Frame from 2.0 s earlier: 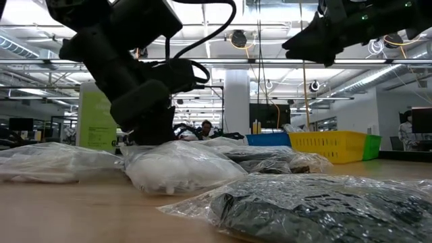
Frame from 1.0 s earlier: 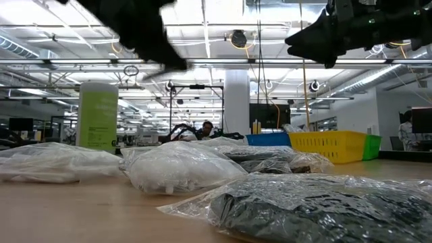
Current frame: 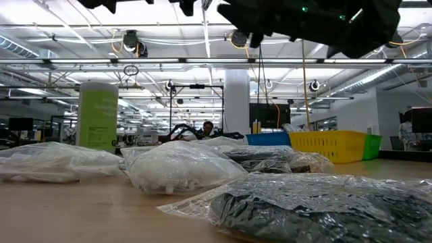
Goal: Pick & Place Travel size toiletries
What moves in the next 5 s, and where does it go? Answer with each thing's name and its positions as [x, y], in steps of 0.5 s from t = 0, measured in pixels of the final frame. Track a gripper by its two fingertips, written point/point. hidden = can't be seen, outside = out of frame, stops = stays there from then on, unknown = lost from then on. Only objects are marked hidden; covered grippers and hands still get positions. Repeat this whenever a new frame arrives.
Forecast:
small flat clear packet: [208, 2] [205, 4] [207, 13] [234, 47] [303, 101] hidden hidden hidden hidden hidden hidden
plump bag of white items: [183, 168] [183, 168] [183, 168] [183, 168] [183, 168] [183, 168] [183, 168] [183, 168] [185, 168] [141, 161] [134, 164]
long bag of white items: [54, 163] [54, 163] [54, 163] [54, 163] [54, 163] [54, 163] [54, 163] [54, 163] [54, 163] [31, 163] [20, 163]
large bag of black items: [321, 211] [321, 211] [321, 211] [321, 211] [321, 211] [321, 211] [321, 211] [321, 211] [326, 208] [332, 211] [333, 212]
crinkled bag of dark items: [281, 165] [281, 165] [281, 165] [281, 165] [281, 165] [281, 165] [281, 165] [281, 165] [286, 164] [296, 166] [298, 166]
robot's left gripper: outside outside outside [213, 6]/outside [157, 98]/[167, 101] [151, 107]/[161, 111] [151, 107]/[161, 111] [160, 124]/[161, 112] [171, 162]/[176, 156] [138, 165]/[142, 174] [109, 153]/[123, 157]
robot's right gripper: outside/[220, 8] outside/[209, 2] [206, 3]/[207, 6] [219, 67]/[220, 67] [320, 106]/[322, 105] [350, 134]/[354, 133] [341, 130]/[350, 128] [282, 61]/[284, 68] [277, 70]/[278, 76] [277, 55]/[277, 62] [277, 55]/[277, 62]

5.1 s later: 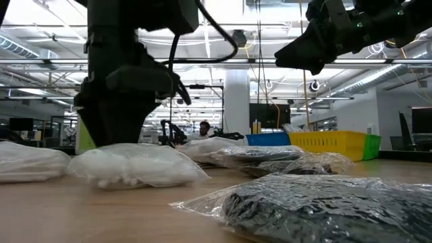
small flat clear packet: hidden hidden hidden hidden hidden hidden [197, 79] [208, 73] [218, 67] [217, 69] [216, 72]
robot's left gripper: [104, 158]/[121, 163] [100, 154]/[115, 166] [98, 145]/[109, 158] [84, 158]/[93, 172] [89, 168]/[94, 178] [108, 174]/[109, 176] [168, 102]/[169, 104] [214, 74]/[214, 76] [212, 81]/[212, 82] [207, 84]/[207, 86] [206, 85]/[207, 86]
robot's right gripper: [277, 55]/[277, 62] [277, 55]/[277, 62] [277, 56]/[277, 62] [278, 50]/[276, 58] [282, 47]/[278, 56] [282, 47]/[278, 56] [274, 55]/[274, 62] [247, 54]/[250, 65] [228, 54]/[233, 70] [230, 62]/[235, 78] [225, 54]/[231, 70]

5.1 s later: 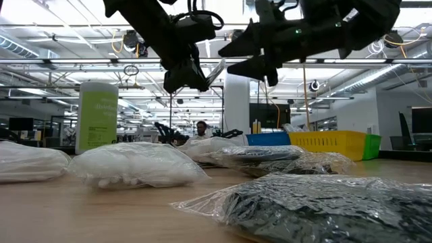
small flat clear packet: [215, 72] [217, 72] [218, 83] [219, 94] [267, 106] [340, 115] hidden hidden hidden hidden hidden
robot's left gripper: [206, 85]/[207, 86] [208, 82]/[209, 84] [210, 80]/[211, 82] [215, 58]/[219, 63] [198, 24]/[202, 20] [193, 61]/[199, 57] [194, 71]/[199, 68] [193, 82]/[196, 76] [192, 135]/[197, 129] [193, 165]/[200, 165] [173, 167]/[173, 167]
robot's right gripper: [222, 54]/[229, 69] [219, 60]/[226, 71] [224, 72]/[226, 76] [229, 85]/[229, 85] [281, 80]/[281, 80] [345, 104]/[345, 103] [348, 117]/[351, 115] [311, 107]/[324, 105] [273, 60]/[280, 67] [275, 58]/[281, 65] [278, 61]/[282, 67]

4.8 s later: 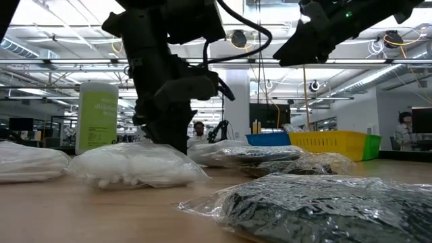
small flat clear packet: hidden hidden hidden hidden hidden [195, 113] [231, 74] [234, 71] [238, 69] [235, 76] [267, 93]
robot's left gripper: [170, 172]/[172, 172] [169, 135]/[170, 135] [145, 133]/[142, 136] [140, 163]/[133, 170] [143, 166]/[142, 167] [180, 107]/[180, 109] [215, 76]/[215, 78] [220, 72]/[220, 74] [224, 69]/[224, 71] [229, 63]/[229, 68] [222, 6]/[228, 2]
robot's right gripper: [276, 57]/[281, 64] [282, 71]/[286, 77] [281, 71]/[286, 76] [281, 71]/[285, 77] [281, 71]/[285, 77] [276, 70]/[281, 78] [246, 67]/[251, 78] [242, 60]/[245, 74] [242, 60]/[244, 69] [243, 65]/[243, 65] [276, 92]/[276, 92]

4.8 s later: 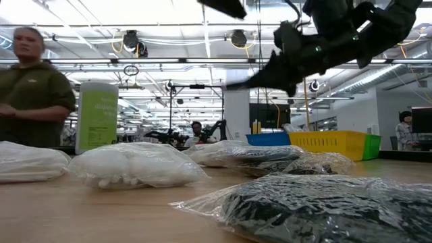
small flat clear packet: [229, 87] [323, 103] hidden hidden hidden hidden hidden hidden hidden hidden hidden
small bag of white items: [217, 153] [217, 153] [217, 153] [217, 153] [217, 153] [217, 153] [224, 153] [236, 154] [235, 152] [230, 149] [229, 117]
robot's left gripper: [239, 16]/[244, 17] [210, 37]/[217, 33] [212, 48]/[219, 42] [209, 53]/[216, 48] [205, 65]/[211, 59] [203, 110]/[208, 104] [205, 150]/[208, 152] [208, 162]/[208, 169] [207, 165]/[207, 168] [210, 163]/[210, 163] [212, 121]/[212, 121]
robot's right gripper: [248, 82]/[248, 82] [332, 96]/[332, 96] [365, 111]/[366, 111] [349, 111]/[358, 109] [307, 95]/[317, 97] [278, 67]/[279, 76] [276, 77]/[277, 85] stops

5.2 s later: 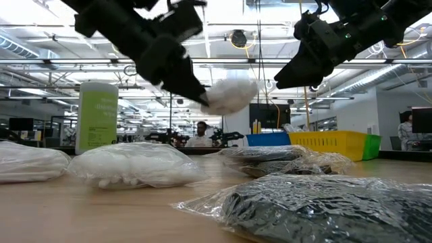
small bag of white items: [229, 97] [229, 68] [234, 58] [237, 51] [235, 55] [234, 57] [232, 60] [229, 64] [229, 65] [233, 67] [259, 99]
robot's left gripper: [213, 101]/[213, 101] [215, 74]/[215, 74] [224, 57]/[224, 57] [223, 58]/[223, 58] [221, 61]/[221, 61] [221, 60]/[221, 60] [219, 62]/[219, 62] [213, 67]/[213, 67] [215, 64]/[215, 64] [222, 46]/[223, 47] [208, 15]/[209, 14]
robot's right gripper: [277, 78]/[278, 85] [277, 78]/[278, 85] [277, 78]/[278, 85] [276, 78]/[278, 86] [276, 77]/[278, 86] [271, 68]/[274, 79] [250, 61]/[253, 79] [249, 51]/[252, 78] [236, 50]/[236, 76] [237, 62]/[237, 64] [273, 96]/[274, 97]

